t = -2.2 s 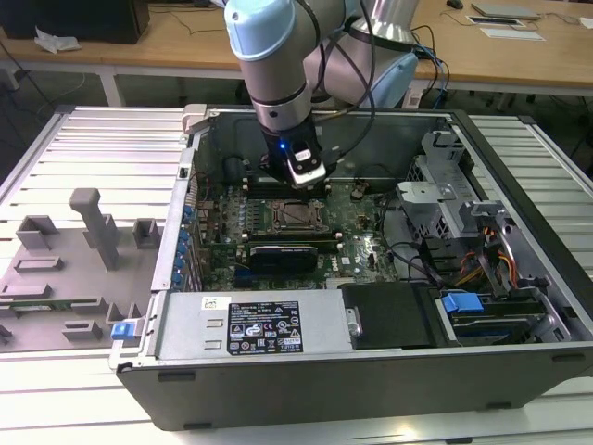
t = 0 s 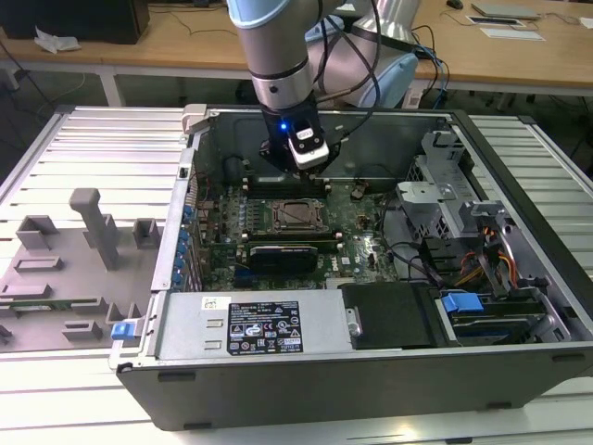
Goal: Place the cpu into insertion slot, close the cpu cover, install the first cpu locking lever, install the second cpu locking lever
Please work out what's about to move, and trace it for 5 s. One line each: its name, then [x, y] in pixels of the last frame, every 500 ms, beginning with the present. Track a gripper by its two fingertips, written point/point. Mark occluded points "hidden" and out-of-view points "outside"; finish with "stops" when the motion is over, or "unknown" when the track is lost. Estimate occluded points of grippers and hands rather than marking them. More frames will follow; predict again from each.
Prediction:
gripper: [309, 187]/[308, 187] [302, 189]/[301, 189] [299, 193]/[298, 192] [294, 199]/[294, 199] [297, 199]/[296, 199] [299, 203]/[298, 203] [299, 208]/[299, 208] [300, 208]/[299, 208] [300, 204]/[300, 204] [301, 197]/[300, 197] [301, 197]/[300, 197]

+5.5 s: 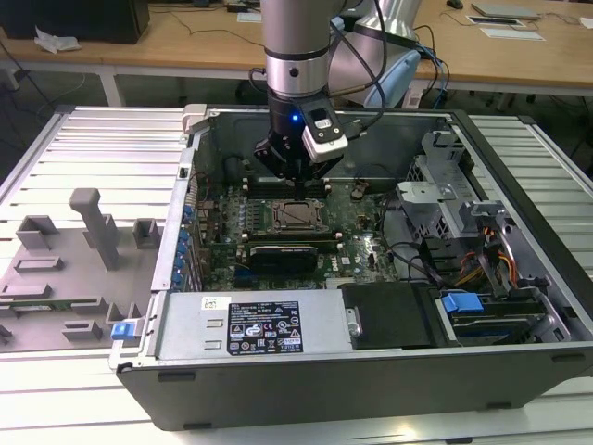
metal CPU locking lever: [314, 218] [314, 218] [314, 218] [313, 219] [310, 220] [308, 221] [305, 222] [303, 223] [300, 225] [299, 227] hidden
gripper: [301, 197]/[300, 197] [301, 198]/[300, 198] [301, 203]/[300, 203] [301, 215]/[300, 215] [298, 215]/[298, 215] [297, 220]/[297, 220] [294, 223]/[294, 223] [290, 224]/[290, 224] [285, 224]/[284, 224] [282, 228]/[281, 228] [278, 232]/[278, 232]

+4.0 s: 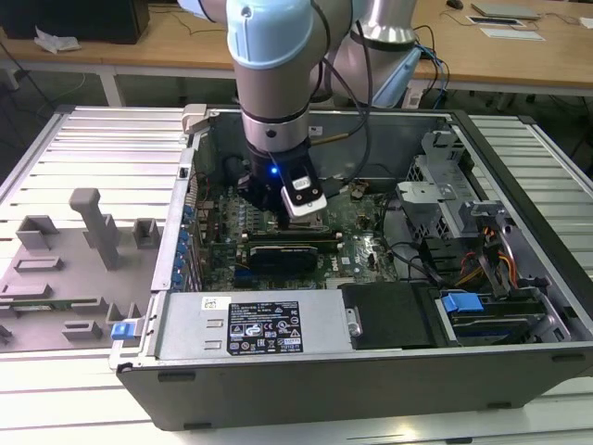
gripper: [285, 224]/[284, 224] [282, 228]/[281, 228] [278, 232]/[278, 232] [276, 227]/[276, 227] [275, 226]/[274, 226] [274, 228]/[273, 228] [273, 228]/[272, 228] [272, 228]/[272, 228] [272, 227]/[272, 227] [272, 223]/[272, 223] [274, 221]/[273, 220]

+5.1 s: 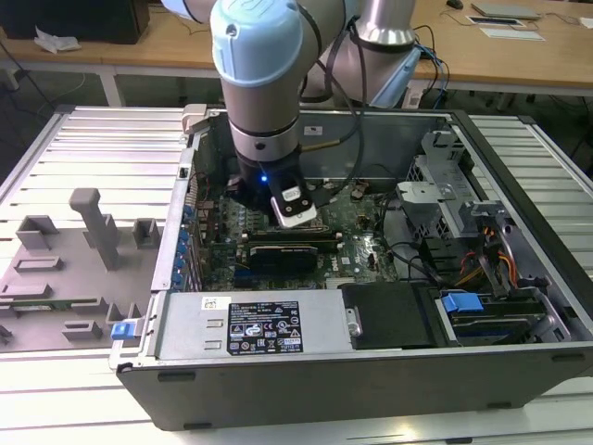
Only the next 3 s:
gripper: [275, 221]/[275, 221] [290, 221]/[289, 221] [294, 219]/[294, 219] [295, 215]/[295, 215] [300, 213]/[300, 213] [301, 205]/[301, 205] [302, 203]/[301, 203]

